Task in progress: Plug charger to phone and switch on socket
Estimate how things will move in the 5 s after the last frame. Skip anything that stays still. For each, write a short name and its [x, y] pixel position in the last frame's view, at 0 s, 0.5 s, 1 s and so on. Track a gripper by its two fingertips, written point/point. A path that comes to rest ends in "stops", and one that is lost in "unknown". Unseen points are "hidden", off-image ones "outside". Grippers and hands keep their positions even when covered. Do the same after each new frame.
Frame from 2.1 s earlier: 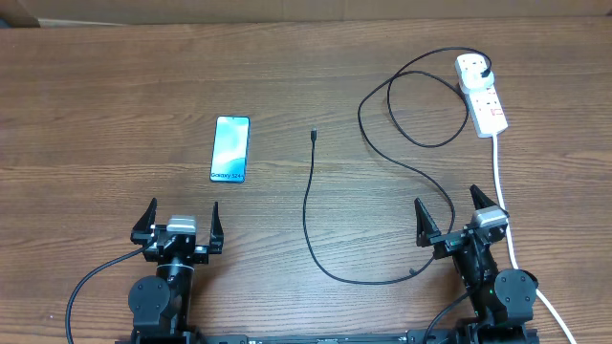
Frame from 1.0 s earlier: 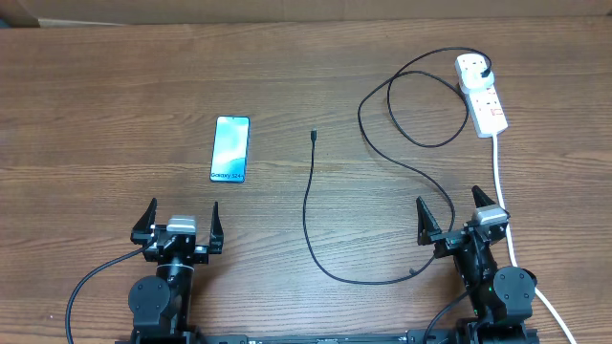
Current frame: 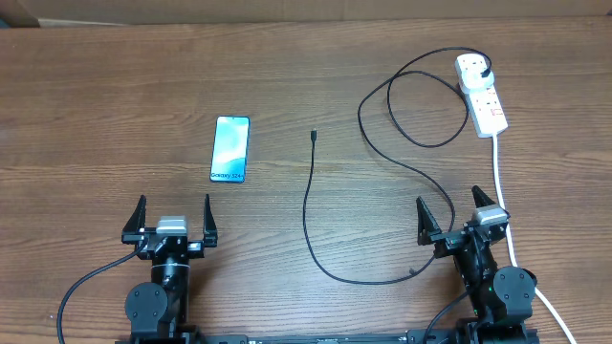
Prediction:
robot's left gripper: [146, 197]/[202, 196] [135, 194]/[194, 191] [141, 147]/[201, 152] [154, 113]/[210, 113] [183, 119]/[230, 114] [204, 133]/[250, 134] [208, 135]/[252, 135] [211, 145]/[252, 144] [209, 151]/[250, 151] [209, 151]/[248, 150] [214, 150]/[244, 150]

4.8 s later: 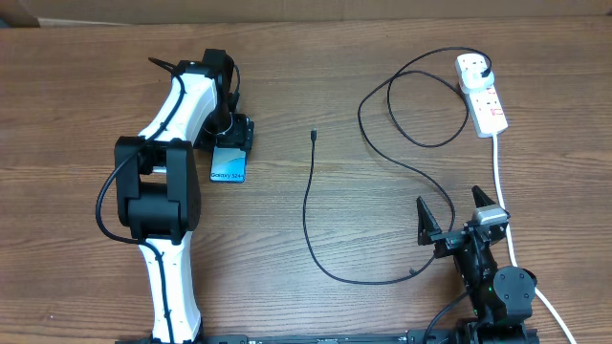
blue-screen Galaxy phone: [229, 149] [229, 149] [229, 147] [227, 143] [225, 125] [227, 118] [237, 121] [251, 122] [265, 118] [284, 117] [313, 104]
robot's left gripper: [212, 150]/[245, 150] [216, 150]/[242, 150] [216, 150]/[242, 150] [214, 152]/[240, 152] [208, 117]/[236, 114] [212, 117]/[240, 113] [225, 122]/[251, 113] [242, 126]/[265, 109] [255, 124]/[276, 105] [279, 130]/[294, 103] [307, 116]/[316, 83]
robot's right gripper: [422, 199]/[472, 187] [422, 199]/[472, 187] [422, 199]/[472, 188] [422, 199]/[472, 188] [422, 199]/[472, 187] [422, 199]/[472, 187] [422, 199]/[472, 187] [422, 197]/[473, 184] [401, 211]/[440, 188] [392, 187]/[423, 175] [381, 181]/[411, 182]

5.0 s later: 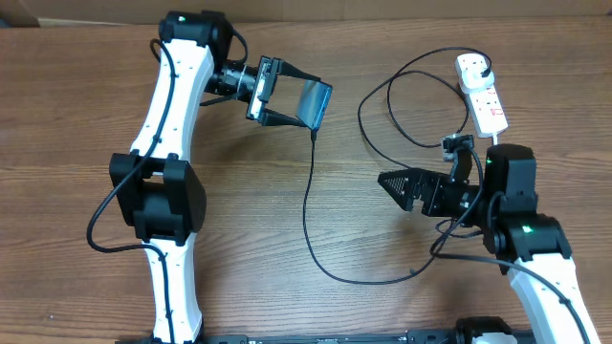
blue-screen Galaxy phone: [313, 104] [307, 116] [302, 127] [301, 138] [316, 146] [340, 154] [342, 154] [342, 154] [333, 158] [331, 157] [332, 142]
robot's left gripper: [307, 116]/[316, 83] [298, 132]/[310, 102] [293, 148]/[309, 123] [291, 150]/[307, 126] [308, 157]/[326, 134] [328, 163]/[346, 140] [329, 162]/[347, 138] [328, 161]/[346, 138] [334, 147]/[335, 146] [314, 135]/[314, 134] [254, 114]/[255, 112]
robot's right gripper: [381, 181]/[411, 182] [379, 163]/[404, 165] [344, 156]/[362, 163] [331, 149]/[346, 158] [325, 149]/[339, 158] [331, 151]/[340, 157] [334, 156]/[339, 159] [334, 156]/[338, 159] [335, 158]/[337, 159] [337, 158]/[337, 158] [335, 142]/[335, 142]

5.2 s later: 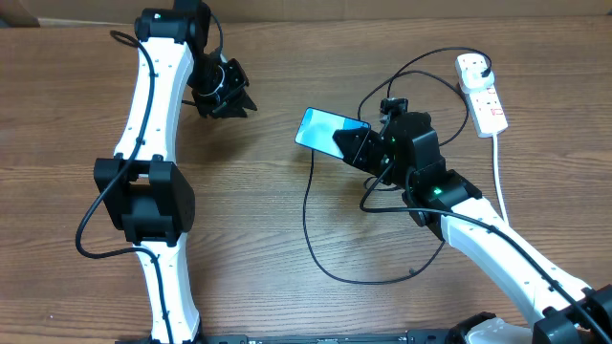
blue-screen Galaxy phone: [333, 134] [334, 130] [336, 127] [338, 124] [339, 121] [348, 96] [356, 70] [346, 64] [346, 61] [352, 53] [357, 46]
robot's left gripper: [248, 113]/[253, 110] [224, 120]/[264, 103] [223, 120]/[263, 104] [217, 116]/[258, 101] [224, 118]/[263, 96] [282, 98]/[304, 56] [310, 82]/[328, 38] [327, 68]/[342, 30] [337, 47]/[343, 27] [349, 38]/[352, 28] [352, 31]/[352, 30]
robot's right gripper: [339, 137]/[339, 137] [341, 132]/[341, 132] [341, 132]/[341, 132] [342, 131]/[342, 131] [347, 124]/[347, 124] [352, 89]/[352, 89] [362, 76]/[362, 76] [345, 65]/[345, 65] [345, 64]/[345, 64] [352, 56]/[352, 56] [355, 53]/[355, 53]

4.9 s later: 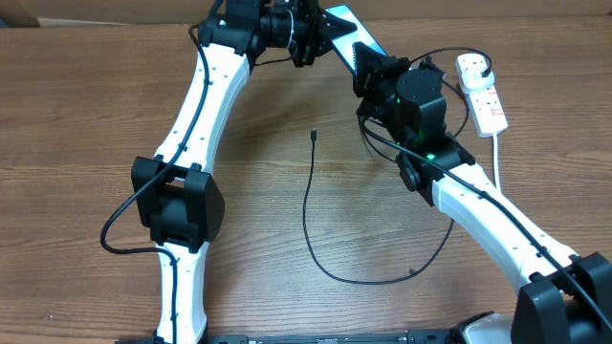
blue-screen Galaxy phone: [358, 46] [356, 45] [353, 44] [336, 47] [274, 35] [271, 39] [267, 44] [247, 52] [217, 91] [226, 102] [231, 103]
robot's left gripper: [352, 32]/[352, 30] [351, 32]/[351, 31] [349, 32]/[349, 31] [336, 37]/[336, 37] [274, 19]/[274, 19] [271, 19]/[271, 19] [270, 32]/[270, 31] [239, 40]/[239, 40] [211, 89]/[211, 89] [225, 93]/[225, 93] [236, 95]/[236, 95]
robot's right gripper: [355, 53]/[355, 53] [355, 50]/[354, 57] [359, 40]/[360, 65] [381, 56]/[392, 85] [341, 127]/[368, 139] [307, 164]/[345, 161] [301, 160]/[344, 154] stops

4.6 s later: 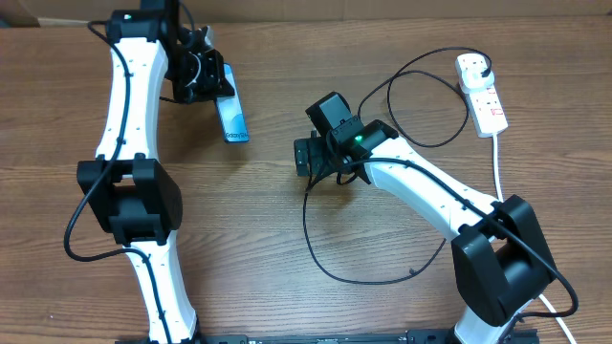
blue-screen Galaxy phone: [230, 103] [231, 104] [231, 104] [232, 104] [233, 105] [242, 93] [257, 60] [262, 54] stops
robot's left gripper: [229, 94]/[230, 94] [236, 94]/[236, 94] [234, 95]/[235, 94] [232, 96]/[232, 96] [232, 96]/[232, 96] [239, 86]/[239, 86] [252, 42]/[252, 42] [256, 43]/[256, 43] stops
robot's right gripper: [302, 160]/[345, 154] [302, 160]/[345, 154] [302, 160]/[345, 154] [302, 160]/[345, 154] [296, 153]/[338, 147] [300, 163]/[336, 157] [305, 110]/[335, 108] [319, 123]/[336, 124] [310, 134]/[323, 134] [314, 140]/[323, 140] [314, 139]/[321, 139]

